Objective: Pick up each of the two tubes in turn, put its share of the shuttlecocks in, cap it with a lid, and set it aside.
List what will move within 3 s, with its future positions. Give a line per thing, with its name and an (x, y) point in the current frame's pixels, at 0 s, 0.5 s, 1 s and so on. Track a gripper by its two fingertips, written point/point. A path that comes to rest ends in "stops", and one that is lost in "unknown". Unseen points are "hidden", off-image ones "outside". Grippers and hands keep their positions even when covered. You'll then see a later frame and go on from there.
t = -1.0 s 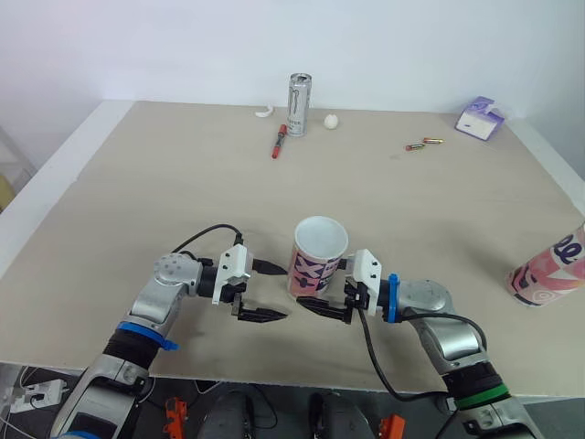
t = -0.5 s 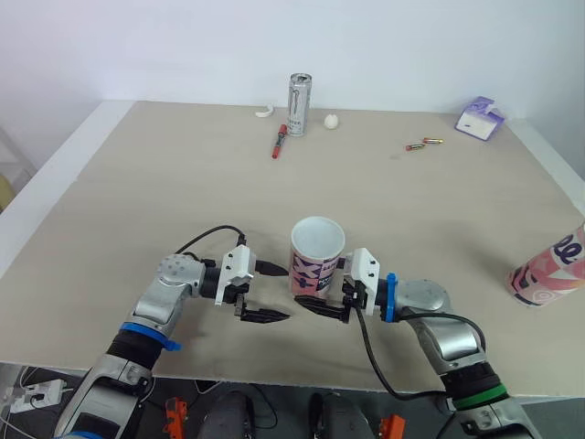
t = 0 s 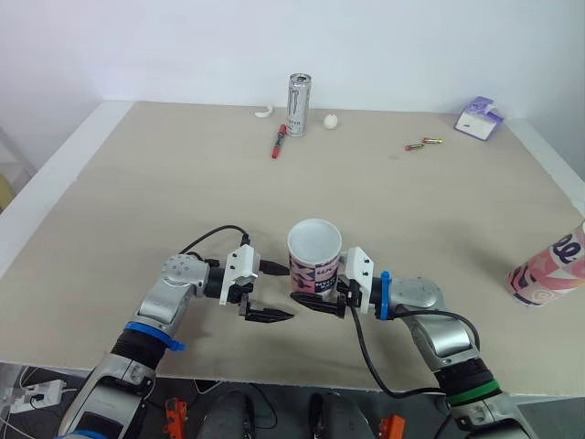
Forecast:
pink shuttlecock tube: (314, 258) (377, 248) (440, 239) (503, 230) (501, 234) (497, 234) (492, 232)
left gripper: (292, 273)/(295, 316) (297, 268)/(300, 311) (301, 264)/(304, 307) (305, 260)/(309, 303) (305, 258)/(310, 300) (302, 258)/(307, 300) (284, 251)/(292, 288)
right gripper: (290, 294)/(301, 259) (343, 276)/(364, 250) (397, 258)/(426, 241) (451, 240)/(489, 232) (447, 248)/(489, 239) (434, 269)/(475, 256) (394, 290)/(431, 266)

